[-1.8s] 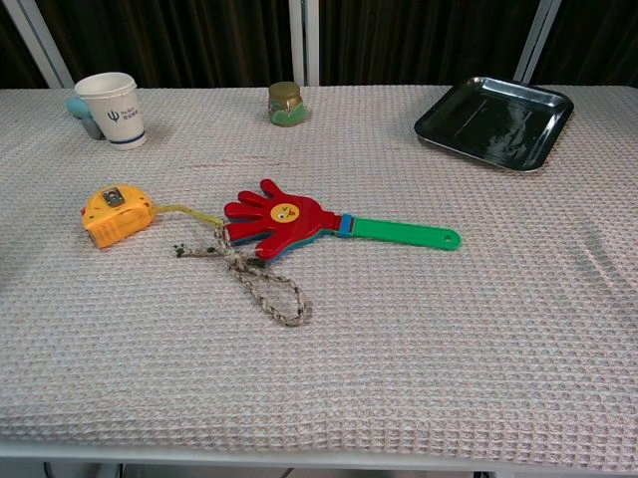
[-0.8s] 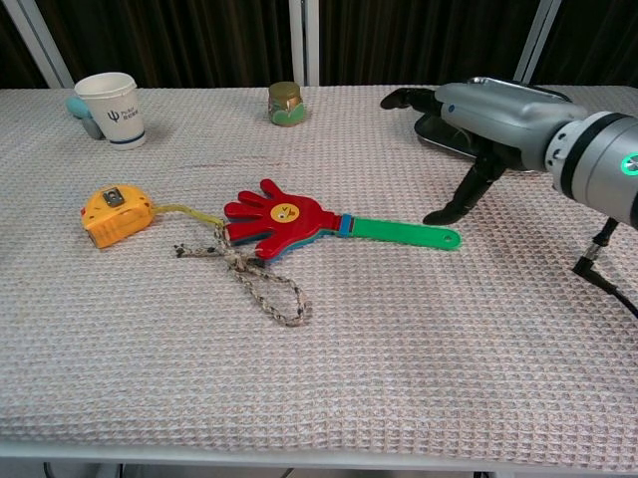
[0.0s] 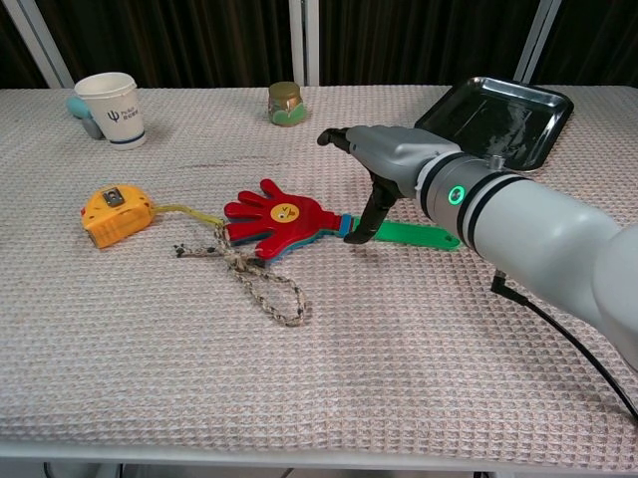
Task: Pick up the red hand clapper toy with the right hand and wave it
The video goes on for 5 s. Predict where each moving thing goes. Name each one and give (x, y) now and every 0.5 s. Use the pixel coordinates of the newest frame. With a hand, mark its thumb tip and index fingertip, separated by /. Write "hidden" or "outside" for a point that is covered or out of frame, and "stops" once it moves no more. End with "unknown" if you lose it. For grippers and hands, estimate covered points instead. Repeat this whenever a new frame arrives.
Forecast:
red hand clapper toy: (324, 223) (322, 219) (321, 211) (321, 211) (321, 208) (320, 208) (317, 188) (313, 153) (323, 108) (345, 65) (464, 2)
right robot hand: (346, 239)/(320, 141) (332, 236)/(308, 142) (329, 220)/(309, 146) (321, 220)/(311, 182) (321, 218)/(316, 193) (320, 218)/(317, 195) (319, 199)/(314, 175) (319, 164)/(317, 139) (332, 120)/(336, 96) (347, 81)/(354, 58) outside

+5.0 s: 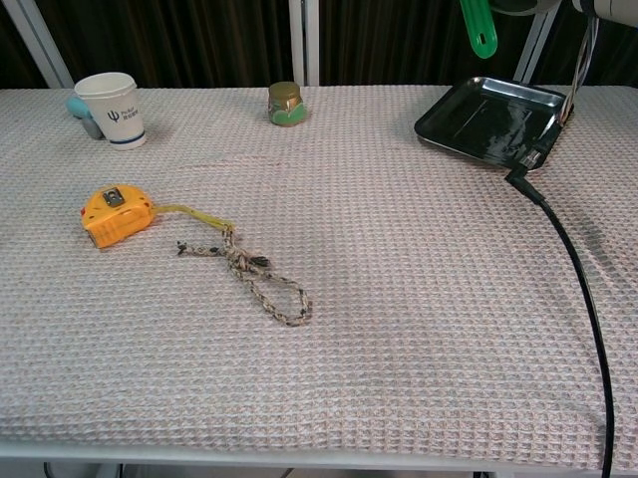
red hand clapper toy: (464, 2) (363, 50) (389, 82) hidden (409, 3) (396, 46) (410, 55) (420, 18) (361, 66) (324, 131) (301, 195)
right robot hand: outside (385, 60)/(382, 24) (404, 84)/(394, 52) outside (398, 19)/(404, 1) (397, 56)/(397, 31) (397, 93)/(391, 62) outside (372, 81)/(376, 51) (338, 138)/(343, 99) (320, 179)/(328, 85)

